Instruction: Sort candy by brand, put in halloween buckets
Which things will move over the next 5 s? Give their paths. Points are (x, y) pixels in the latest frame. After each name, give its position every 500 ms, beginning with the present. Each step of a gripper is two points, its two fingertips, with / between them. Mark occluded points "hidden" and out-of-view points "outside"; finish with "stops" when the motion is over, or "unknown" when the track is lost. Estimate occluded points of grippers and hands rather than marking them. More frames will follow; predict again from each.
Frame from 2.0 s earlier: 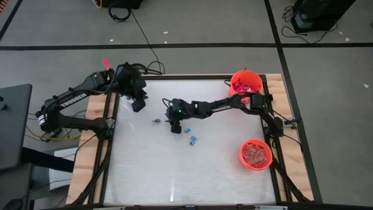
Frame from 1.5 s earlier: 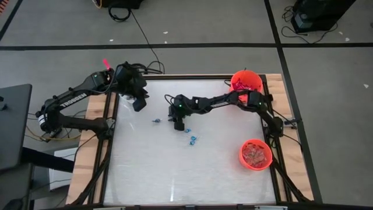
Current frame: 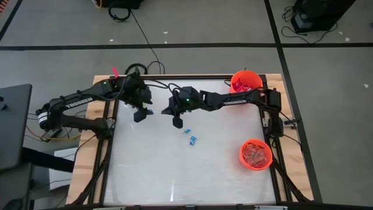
blue lollipop: (193, 138) (193, 138) (193, 138) (193, 138) hidden hidden hidden hidden (191, 135) (189, 132) (189, 131)
blue lollipop: (192, 142) (192, 142) (192, 142) (192, 142) hidden hidden hidden (192, 142) (191, 138) (189, 135) (189, 135)
robot's left gripper: (152, 104)/(153, 114) (153, 108)/(153, 115) (153, 108)/(153, 111) (133, 84)/(135, 86) (130, 86)/(136, 90) (131, 86)/(137, 92) (149, 98)/(152, 104) (160, 105)/(162, 111) (165, 110)/(167, 116) stops
robot's right gripper: (162, 113)/(162, 113) (161, 112)/(161, 112) (160, 111)/(160, 111) (169, 115)/(172, 110) (185, 125)/(187, 120) (190, 134)/(191, 128) (190, 135)/(191, 132) (194, 140)/(195, 135) (194, 138)/(195, 132) stops

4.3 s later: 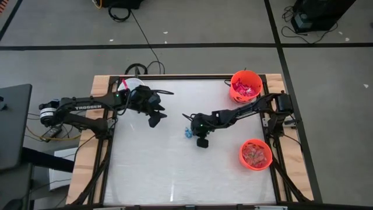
blue lollipop: (189, 135) (188, 135) (188, 133) (178, 121) (170, 112) (169, 110) (167, 105) hidden hidden (135, 96) hidden
robot's left gripper: (165, 110)/(167, 116) (165, 109)/(167, 116) (165, 111)/(167, 117) (171, 114)/(170, 123) (171, 109)/(172, 120) (171, 110)/(171, 115) (162, 97)/(163, 99) (132, 85)/(135, 86) (131, 90)/(136, 92) (136, 79)/(143, 82) (143, 82)/(148, 86)
robot's right gripper: (194, 135)/(194, 135) (192, 134)/(192, 132) (193, 137)/(193, 133) (181, 125)/(181, 125) (172, 116)/(172, 116) (172, 116)/(172, 116) (180, 113)/(182, 108) (187, 114)/(190, 108) (194, 126)/(195, 118) (192, 134)/(192, 126) (189, 134)/(189, 128)

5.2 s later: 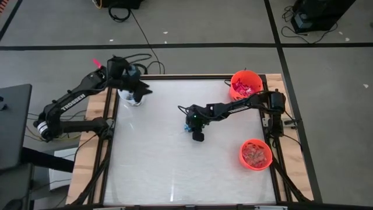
blue lollipop: (186, 128) (175, 116) (178, 127) (178, 127) (178, 127) (178, 127) (178, 127) (178, 127) (178, 127) (177, 126) (173, 114)
blue lollipop: (187, 126) (174, 114) (168, 99) (167, 100) (166, 98) (165, 96) (145, 89) hidden (138, 95) (138, 95) hidden
robot's left gripper: (148, 85)/(152, 90) (159, 95)/(158, 103) (161, 96)/(161, 103) (160, 96)/(160, 100) (160, 97)/(160, 99) (160, 97)/(160, 97) (140, 86)/(140, 87) (130, 92)/(130, 92) (126, 87)/(133, 90) (125, 82)/(133, 85) (144, 88)/(147, 94)
robot's right gripper: (190, 132)/(190, 130) (174, 117)/(174, 115) (167, 101)/(168, 99) (167, 102)/(167, 99) (166, 101)/(166, 98) (165, 100)/(166, 97) (176, 112)/(180, 105) (182, 123)/(184, 115) (178, 130)/(180, 121) (177, 130)/(180, 123) (174, 119)/(175, 118)

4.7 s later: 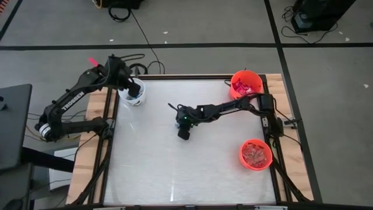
blue lollipop: (177, 125) (170, 104) (167, 104) (167, 104) (165, 101) (146, 85) hidden hidden hidden (137, 92) (137, 92)
robot's left gripper: (131, 84)/(138, 88) (152, 93)/(152, 101) (163, 95)/(162, 103) (166, 98)/(166, 104) (165, 100)/(165, 100) (144, 85)/(144, 85) (129, 88)/(129, 88) (134, 92)/(135, 92) (138, 86)/(140, 89) (141, 99)/(141, 99) (151, 108)/(151, 108)
robot's right gripper: (179, 127)/(179, 125) (170, 107)/(171, 105) (167, 106)/(168, 103) (166, 108)/(167, 105) (167, 107)/(167, 104) (173, 110)/(176, 104) (175, 111)/(179, 105) (175, 113)/(179, 107) (191, 95)/(195, 89) (221, 94)/(221, 93) (228, 109)/(228, 109)

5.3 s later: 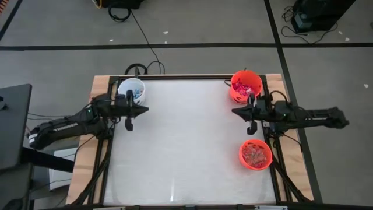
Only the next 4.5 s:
robot's left gripper: (149, 109)/(149, 109) (145, 111)/(145, 111) (145, 113)/(145, 113) (146, 113)/(146, 114) (149, 121)/(149, 121) (148, 125)/(148, 125) stops
robot's right gripper: (231, 110)/(231, 110) (236, 111)/(236, 111) (233, 114)/(233, 114) (233, 115)/(233, 115) (233, 117)/(233, 116) stops

